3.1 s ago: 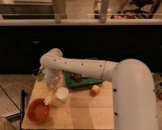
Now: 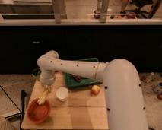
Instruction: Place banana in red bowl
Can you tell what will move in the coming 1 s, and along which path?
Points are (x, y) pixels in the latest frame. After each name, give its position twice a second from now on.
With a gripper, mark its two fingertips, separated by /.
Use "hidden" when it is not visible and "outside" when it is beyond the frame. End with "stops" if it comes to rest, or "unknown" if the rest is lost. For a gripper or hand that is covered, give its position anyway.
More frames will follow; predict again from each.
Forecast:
yellow banana: (44, 96) (43, 97) (40, 98)
robot gripper: (44, 92)/(49, 93) (43, 92)/(48, 94) (40, 93)/(45, 95)

